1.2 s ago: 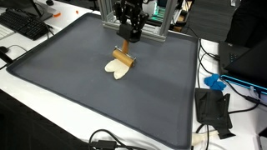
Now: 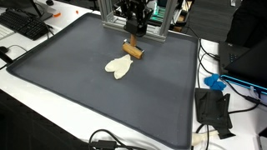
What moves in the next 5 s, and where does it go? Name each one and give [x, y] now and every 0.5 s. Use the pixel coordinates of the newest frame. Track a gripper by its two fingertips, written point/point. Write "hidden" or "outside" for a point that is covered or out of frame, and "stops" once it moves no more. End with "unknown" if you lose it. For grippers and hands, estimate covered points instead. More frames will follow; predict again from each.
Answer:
wooden dough roller: [133, 48] [132, 43] [132, 38] [135, 25] [142, 13] [146, 11] [151, 8] [151, 8] [152, 7] stops
black robot gripper: [130, 32]/[137, 35] [129, 27]/[136, 29] [128, 19]/[136, 21] [131, 3]/[139, 5] outside outside outside outside outside outside outside

